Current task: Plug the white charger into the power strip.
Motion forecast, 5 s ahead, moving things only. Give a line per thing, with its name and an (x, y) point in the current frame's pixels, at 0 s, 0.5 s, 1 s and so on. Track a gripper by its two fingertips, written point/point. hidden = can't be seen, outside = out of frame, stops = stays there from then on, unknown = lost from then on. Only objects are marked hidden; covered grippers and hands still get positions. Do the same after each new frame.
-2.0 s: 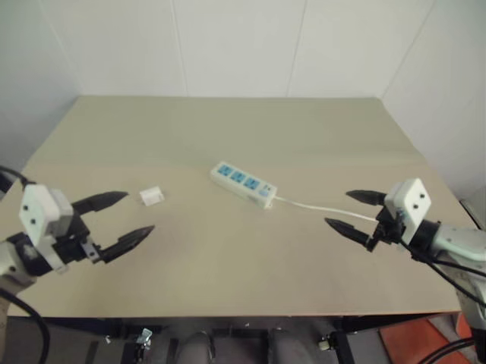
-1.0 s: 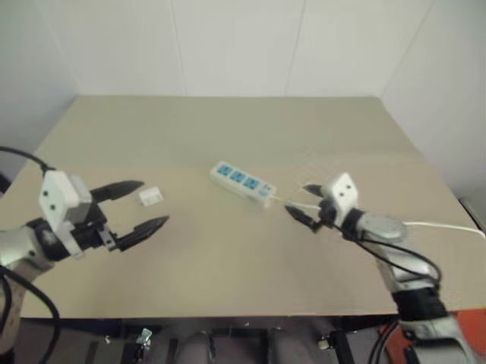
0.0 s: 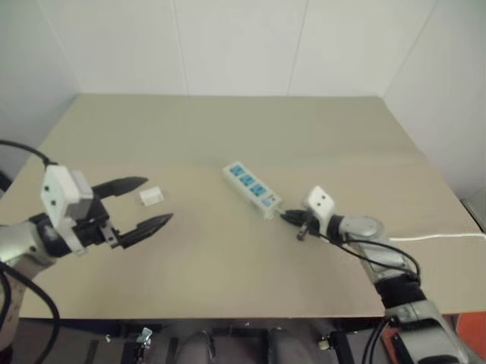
white power strip with blue sockets: (252, 190) (251, 208) (251, 208) (251, 208) (251, 208) (244, 207) (241, 207) (241, 218) (232, 240) (230, 242) (226, 241)
white charger: (151, 196) (150, 196) (150, 196) (150, 196) (150, 196) (145, 198) (143, 199) (145, 198) (144, 198) (143, 199) (140, 200)
left gripper: (148, 179)/(174, 213) (155, 179)/(178, 214) (155, 178)/(178, 213) (156, 179)/(179, 213) (157, 180)/(180, 214) (157, 180)/(180, 214) (157, 180)/(180, 215) (157, 180)/(178, 215) (156, 180)/(178, 216) (147, 178)/(163, 213) (131, 167)/(135, 198)
right gripper: (283, 212)/(279, 215) (288, 226)/(280, 233) (294, 206)/(273, 223) (273, 202)/(250, 218) (271, 210)/(248, 226) (267, 210)/(244, 225) (264, 210)/(242, 224) (268, 214)/(251, 236) (257, 226)/(249, 256) (254, 227)/(248, 257) (251, 227)/(245, 257)

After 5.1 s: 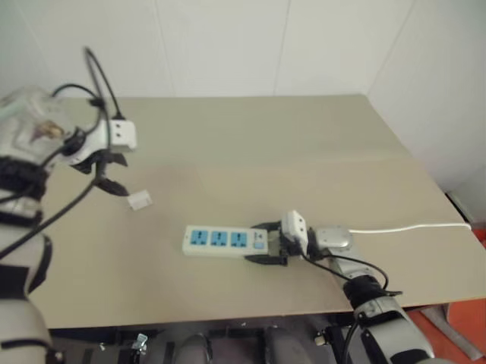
white charger: (140, 200) (142, 199) (144, 198) (147, 195) (159, 172) (198, 130) (223, 163) (241, 227) (242, 233) (244, 239) (245, 241)
left gripper: (128, 165)/(130, 195) (140, 183)/(146, 202) (145, 194)/(152, 211) (149, 192)/(156, 204) (163, 166)/(170, 176) (204, 118)/(211, 129) (228, 152)/(237, 163) (246, 218)/(254, 231) (247, 223)/(254, 237) (247, 229)/(254, 243) (248, 232)/(255, 245)

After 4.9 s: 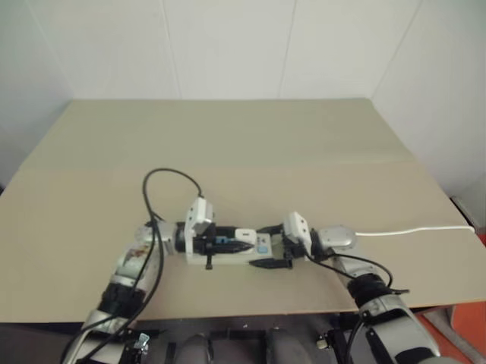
left gripper: (248, 232)/(255, 246) (249, 231)/(256, 243) (249, 232)/(256, 245) (247, 235)/(254, 249) (245, 237)/(252, 253) (244, 238)/(251, 253) (242, 239)/(249, 254) (238, 239)/(245, 256) (225, 234)/(227, 264) (211, 227)/(212, 261) (175, 204)/(180, 238)
right gripper: (252, 231)/(248, 262) (253, 231)/(248, 262) (253, 231)/(248, 262) (252, 232)/(248, 263) (251, 234)/(247, 264) (251, 234)/(246, 265) (249, 235)/(245, 266) (250, 235)/(246, 266) (256, 235)/(252, 265) (258, 235)/(255, 265) (286, 230)/(281, 262)

